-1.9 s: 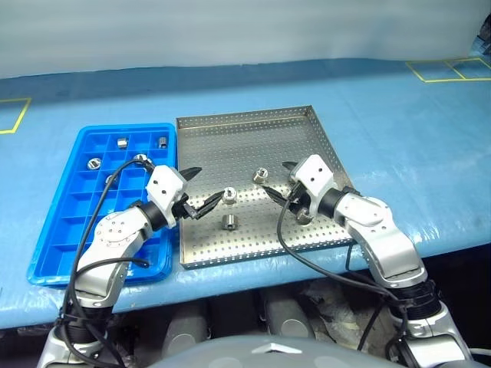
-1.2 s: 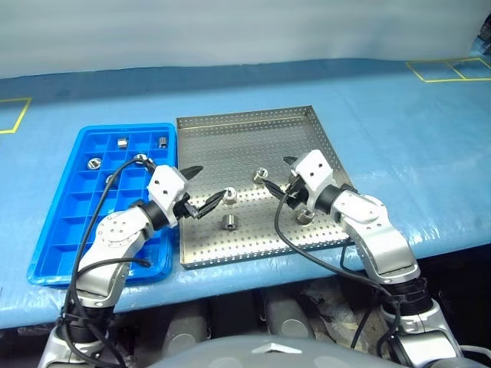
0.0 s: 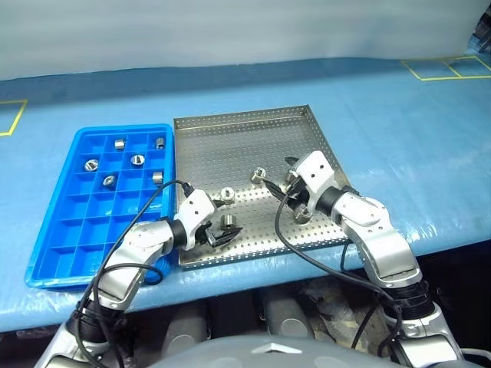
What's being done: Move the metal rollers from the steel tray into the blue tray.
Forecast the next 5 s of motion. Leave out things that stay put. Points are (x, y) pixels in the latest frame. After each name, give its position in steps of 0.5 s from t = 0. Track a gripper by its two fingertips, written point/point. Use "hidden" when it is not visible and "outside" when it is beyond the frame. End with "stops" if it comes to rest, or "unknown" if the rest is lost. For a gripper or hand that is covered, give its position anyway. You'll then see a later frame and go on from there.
metal roller: (228, 222) (227, 221) (226, 219) (206, 200) (94, 168) (91, 205) (93, 176) (113, 180) hidden (82, 199) (76, 204)
metal roller: (227, 195) (226, 196) (226, 196) (225, 196) (237, 195) hidden hidden hidden hidden (230, 195) (226, 196)
metal roller: (259, 176) (258, 176) (257, 176) (256, 175) hidden (296, 182) (295, 182) (290, 182) (289, 182) (268, 177) (257, 176)
metal roller: (292, 177) (291, 177) (290, 176) (289, 176) (305, 181) (331, 191) (329, 191) (325, 189) (324, 188) hidden hidden
left gripper: (226, 202)/(242, 228) (228, 208)/(240, 225) (229, 212)/(239, 223) (209, 192)/(218, 202) (87, 161)/(110, 161) (83, 198)/(102, 195) (84, 170)/(101, 167) (106, 174)/(124, 172) (114, 151)/(148, 153) (203, 167)/(226, 185) (222, 178)/(239, 196)
right gripper: (262, 179)/(285, 158) (264, 176)/(287, 156) (265, 173)/(288, 153) (265, 170)/(288, 149) (226, 185)/(244, 159) (199, 196)/(213, 167) (203, 197)/(215, 168) (206, 192)/(222, 165) (208, 187)/(226, 160) (250, 182)/(272, 162) (262, 178)/(286, 160)

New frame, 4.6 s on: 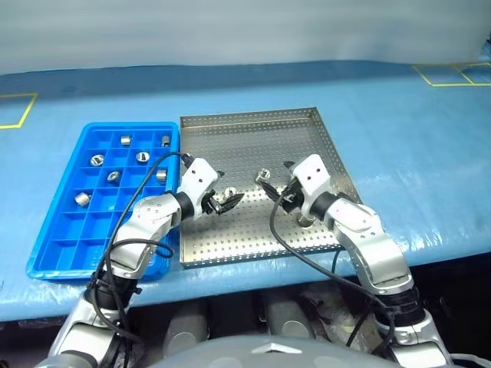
metal roller: (82, 199) (74, 205) (67, 211) (65, 212) (72, 207) (86, 198) (99, 188) (102, 186) hidden (67, 212) (47, 228)
metal roller: (230, 195) (225, 196) (219, 196) (198, 183) (154, 162) (116, 195) (79, 228) (79, 236) hidden (51, 268) (36, 289)
metal roller: (262, 176) (256, 176) (250, 175) (249, 175) (252, 176) hidden hidden hidden hidden (250, 176) (235, 176)
metal roller: hidden hidden (281, 174) (281, 174) hidden hidden (312, 184) (312, 184) hidden (284, 175) (267, 172)
metal roller: (306, 219) (301, 216) (295, 213) (294, 213) (296, 214) hidden hidden hidden (318, 224) (300, 215) (282, 209)
left gripper: (225, 173)/(244, 194) (222, 180)/(238, 196) (219, 187)/(232, 198) (196, 174)/(213, 182) (146, 150)/(171, 157) (108, 184)/(133, 189) (70, 219)/(95, 222) (59, 227)/(89, 228) (125, 164)/(155, 173) (213, 150)/(235, 165) (238, 159)/(256, 174)
right gripper: (260, 181)/(283, 163) (263, 177)/(287, 159) (265, 174)/(291, 156) (259, 175)/(284, 156) (243, 180)/(265, 159) (234, 184)/(255, 162) (226, 187)/(245, 165) (223, 186)/(242, 163) (240, 178)/(261, 156) (267, 178)/(292, 160) (272, 181)/(298, 164)

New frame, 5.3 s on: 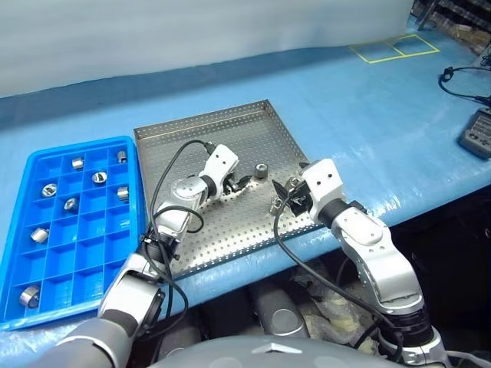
metal roller: (40, 235) (40, 235) (40, 235) (43, 232) hidden (101, 188) (98, 190) (92, 194) (86, 199) (81, 202) (80, 203)
metal roller: (30, 297) (30, 297) (30, 297) (33, 292) hidden hidden hidden hidden (67, 254) (64, 256) (63, 257)
metal roller: (229, 178) (229, 178) (230, 177) (191, 163) (137, 176) (105, 200) (101, 211) (102, 217) (104, 223) (101, 226) (100, 227)
metal roller: (262, 171) (262, 171) (262, 171) (264, 172) (287, 176) (307, 182) (309, 182) (304, 181) (299, 179) stops
metal roller: (292, 186) (292, 186) (292, 186) hidden (330, 201) (338, 204) (339, 205) (333, 203) (327, 201) hidden hidden
metal roller: (278, 206) (278, 206) (278, 206) (280, 208) hidden hidden hidden hidden (308, 217) stops
left gripper: (234, 164)/(252, 176) (232, 168)/(246, 177) (229, 169)/(239, 175) (187, 156)/(204, 161) (131, 171)/(149, 176) (97, 195)/(115, 199) (118, 195)/(139, 201) (163, 182)/(185, 194) (208, 169)/(232, 187) (219, 170)/(244, 190) (217, 172)/(240, 193)
right gripper: (272, 179)/(298, 163) (272, 179)/(298, 163) (270, 178)/(297, 162) (260, 181)/(285, 162) (240, 188)/(262, 165) (227, 193)/(246, 169) (240, 189)/(259, 167) (263, 180)/(283, 164) (286, 171)/(308, 161) (289, 174)/(307, 163) (284, 177)/(302, 165)

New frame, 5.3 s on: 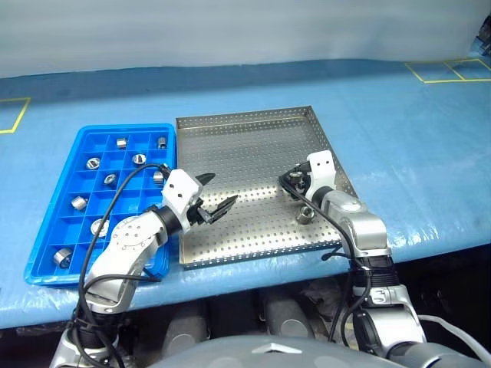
metal roller: (79, 203) hidden hidden hidden hidden (104, 186) (107, 184) (114, 180) (121, 175) (126, 170) (133, 166)
metal roller: (63, 258) hidden hidden hidden hidden hidden hidden (92, 227) (98, 220) (101, 215) (107, 210)
metal roller: (100, 228) hidden hidden (109, 221) (115, 217) (120, 212) (124, 210) (130, 206) (135, 201) (139, 197) (145, 194)
metal roller: (295, 179) (262, 177) (221, 173) (181, 183) (178, 179) (176, 176) (174, 176) (172, 180) (170, 176) (157, 165) (172, 173)
metal roller: hidden hidden hidden (323, 189) (329, 191) (335, 194) (338, 196) (344, 200) (350, 203) (358, 208) (364, 211)
metal roller: (305, 215) hidden hidden (315, 219) (318, 222) (322, 224) (325, 226) (329, 229) (334, 232) (342, 235) (347, 239)
left gripper: (216, 174)/(239, 195) (186, 175)/(212, 195) (152, 175)/(181, 193) (106, 183)/(140, 197) (108, 192)/(142, 205) (109, 201)/(145, 213) (110, 207)/(145, 218) (83, 224)/(123, 225) (71, 241)/(114, 235) (81, 239)/(123, 235) (86, 247)/(127, 243)
right gripper: (282, 179)/(298, 166) (251, 180)/(265, 164) (209, 179)/(223, 162) (170, 192)/(186, 173) (167, 187)/(183, 170) (165, 183)/(181, 166) (164, 183)/(179, 167) (162, 188)/(177, 171) (160, 185)/(175, 167) (149, 174)/(162, 155) (161, 181)/(175, 162)

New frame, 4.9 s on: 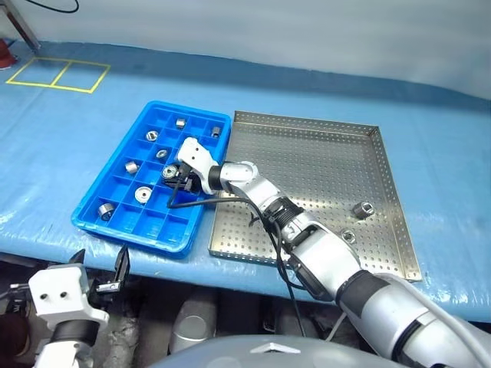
metal roller: (132, 167) (140, 163) (135, 166) (76, 199) (77, 201) (75, 202) (76, 202) (73, 203) hidden (89, 192) (93, 189)
metal roller: (106, 211) (114, 206) hidden (57, 254) (57, 255) (56, 257) (57, 256) (55, 257) hidden hidden hidden
metal roller: (143, 195) (150, 191) hidden (95, 225) (96, 226) (95, 227) (96, 227) hidden (102, 223) (108, 219) (109, 215)
metal roller: (170, 173) (177, 176) (178, 179) (127, 199) (127, 199) (126, 200) (126, 199) hidden (134, 197) (139, 192) (142, 191)
metal roller: (363, 210) (371, 215) (367, 212) (315, 185) (314, 185) (318, 189) (319, 189) (282, 161) (194, 181) (159, 209) (158, 212)
metal roller: (346, 238) (351, 242) (349, 241) (306, 218) (306, 216) (305, 215) (305, 215) (304, 214) hidden (314, 219) (316, 222)
left gripper: (84, 248)/(126, 244) (92, 243)/(132, 240) (157, 176)/(191, 187) (206, 151)/(232, 169) (211, 164)/(237, 181) (215, 166)/(240, 184) (213, 165)/(238, 183) (162, 154)/(193, 167) (84, 162)/(123, 170) (77, 190)/(115, 205) (86, 191)/(122, 205)
right gripper: (162, 181)/(175, 164) (158, 182)/(176, 156) (184, 158)/(203, 131) (293, 156)/(319, 150) (296, 172)/(317, 165) (305, 185)/(321, 175) (309, 188)/(322, 177) (270, 164)/(288, 152) (185, 192)/(199, 170) (150, 219)/(165, 199) (150, 222)/(163, 201)

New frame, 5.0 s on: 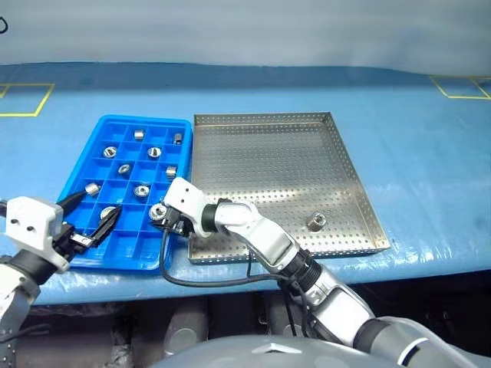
metal roller: (93, 189) (83, 196) (73, 203) (58, 215) (53, 219) (54, 219) (56, 217) (60, 214) stops
metal roller: hidden hidden (51, 262) (42, 273) (38, 278) (38, 277) (41, 275) (45, 271) (48, 268) (45, 270) hidden
metal roller: (109, 215) (101, 222) (94, 229) (79, 240) (76, 243) (76, 243) (78, 241) (82, 238) (86, 235) hidden hidden
metal roller: (142, 191) (133, 196) (125, 201) (112, 209) (108, 212) (109, 211) (110, 210) (114, 208) (117, 206) (115, 207) hidden
metal roller: (158, 212) hidden hidden hidden hidden hidden hidden hidden hidden hidden (133, 231)
metal roller: (316, 222) (309, 219) (302, 216) (291, 212) (288, 210) (289, 210) (292, 211) (296, 212) (299, 213) (273, 188) (241, 172)
left gripper: (86, 191)/(122, 205) (138, 180)/(168, 197) (189, 169)/(215, 188) (216, 163)/(238, 182) (214, 164)/(237, 184) (211, 165)/(235, 185) (209, 165)/(232, 184) (206, 166)/(229, 184) (203, 166)/(226, 184) (180, 163)/(207, 179) (143, 161)/(172, 174)
right gripper: (150, 222)/(163, 201) (206, 209)/(224, 193) (263, 196)/(284, 184) (286, 199)/(309, 190) (281, 202)/(305, 194) (277, 206)/(301, 198) (278, 207)/(298, 199) (281, 213)/(300, 200) (285, 218)/(301, 201) (261, 193)/(280, 179) (229, 179)/(249, 164)

